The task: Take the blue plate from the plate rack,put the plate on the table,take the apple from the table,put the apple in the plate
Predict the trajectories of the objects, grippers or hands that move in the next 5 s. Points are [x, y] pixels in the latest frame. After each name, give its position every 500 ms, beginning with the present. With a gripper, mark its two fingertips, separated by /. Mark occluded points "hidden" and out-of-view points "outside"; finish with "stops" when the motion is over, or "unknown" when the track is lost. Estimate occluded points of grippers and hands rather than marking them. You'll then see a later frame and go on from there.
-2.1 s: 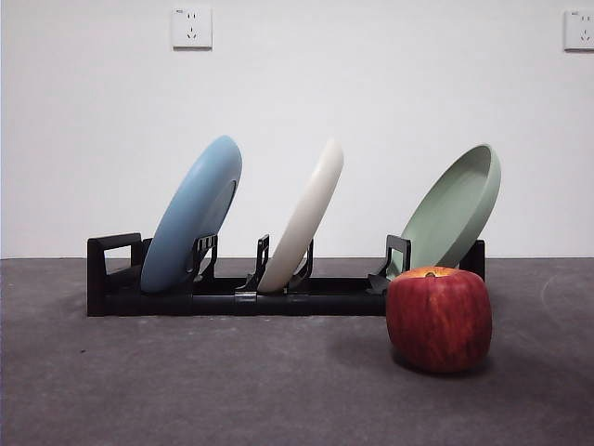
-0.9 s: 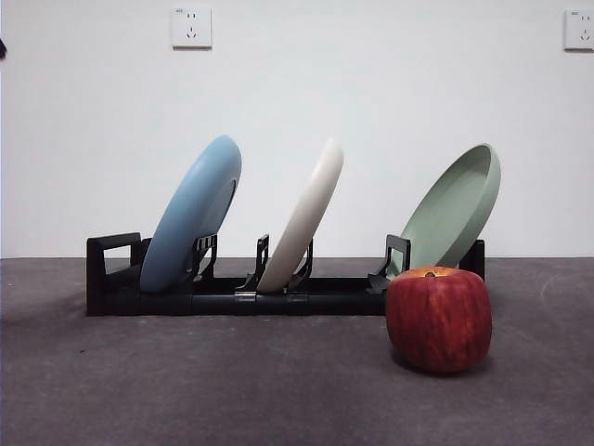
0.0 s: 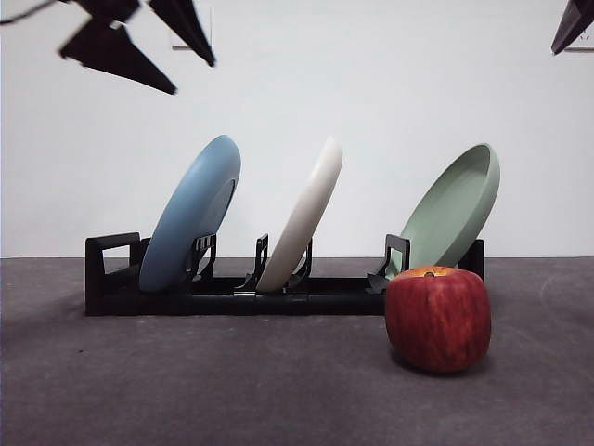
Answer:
blue plate: [191, 215] [191, 214] [198, 173] [30, 7] [32, 45] [117, 249] [155, 348] stops
red apple: [439, 319] [439, 319] [439, 319] [439, 319] [439, 319] [439, 319] [439, 319] [439, 319] [434, 311] [417, 289] [190, 181]
left gripper: [175, 92]/[214, 65] [201, 159]/[242, 144] [221, 109]/[233, 111] outside outside [176, 229]/[185, 238] [238, 233]/[277, 238] [232, 13]/[322, 2] outside outside outside
right gripper: [554, 54]/[592, 107] [554, 54]/[592, 107] [554, 54]/[592, 107] [558, 58]/[592, 111] [562, 63]/[592, 116] [568, 70]/[592, 123] [538, 69]/[586, 124] [438, 133]/[530, 171] [368, 260]/[467, 261] [360, 308]/[465, 287] [129, 187]/[234, 206]

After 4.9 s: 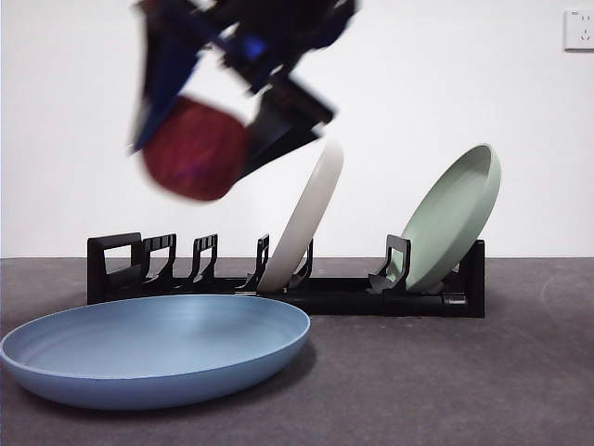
red apple: [195, 149] [173, 305] [160, 310] [155, 311] stops
left gripper: outside outside outside outside outside outside [55, 36]/[62, 28] [40, 46]/[47, 37] outside outside outside
right gripper: [133, 151]/[238, 178] [117, 326]/[222, 311] [107, 307]/[221, 310] [203, 10]/[298, 62] outside outside [486, 110]/[492, 119] stops

